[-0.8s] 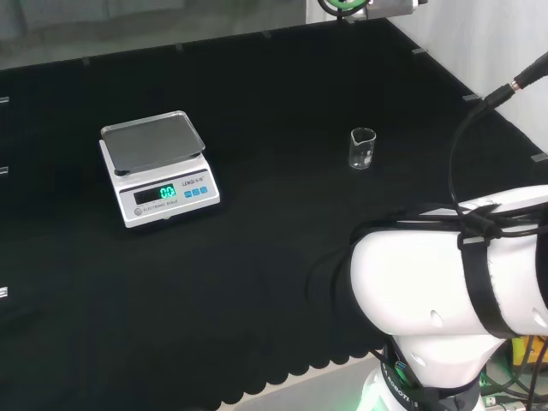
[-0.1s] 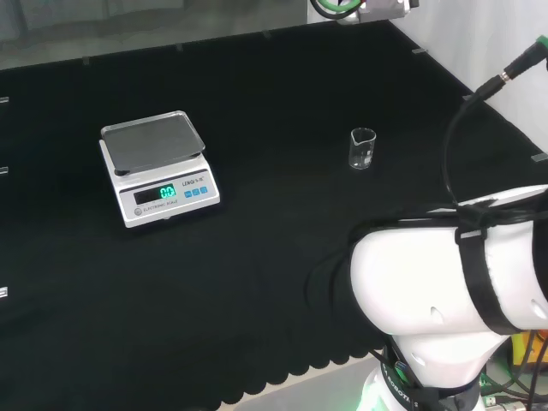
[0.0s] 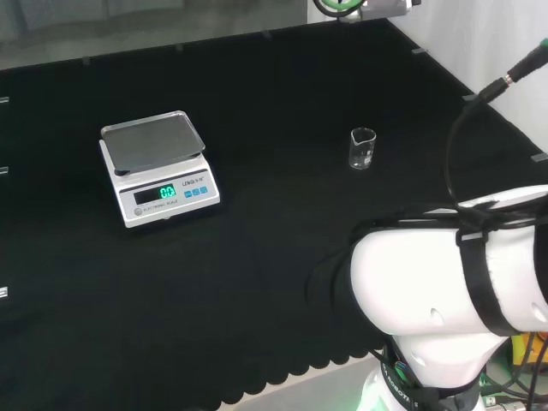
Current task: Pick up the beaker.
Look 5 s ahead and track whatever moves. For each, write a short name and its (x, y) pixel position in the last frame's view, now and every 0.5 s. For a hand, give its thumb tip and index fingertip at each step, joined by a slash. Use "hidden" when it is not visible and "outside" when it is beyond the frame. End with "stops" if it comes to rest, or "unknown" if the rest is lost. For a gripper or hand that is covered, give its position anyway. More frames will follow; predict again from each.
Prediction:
white five-fingered robot hand: outside outside (259, 9)/(313, 2) (264, 30)/(318, 19) (270, 52)/(323, 36) (283, 70)/(333, 54) (298, 87)/(344, 73) (312, 100)/(357, 88) (326, 112)/(369, 102) (327, 126)/(369, 115) (329, 138)/(371, 127)

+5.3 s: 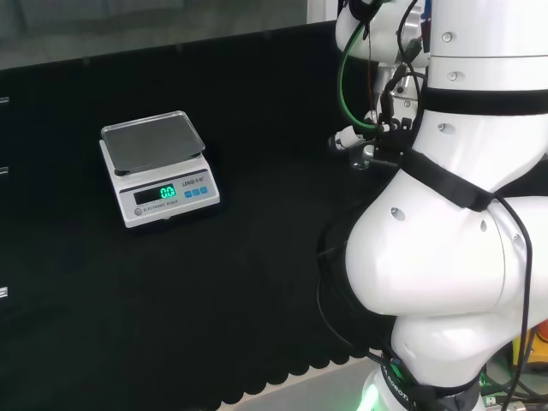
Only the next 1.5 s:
white five-fingered robot hand: (331, 144)/(373, 134) (337, 150)/(372, 139) (342, 156)/(370, 143) (341, 150)/(368, 138)

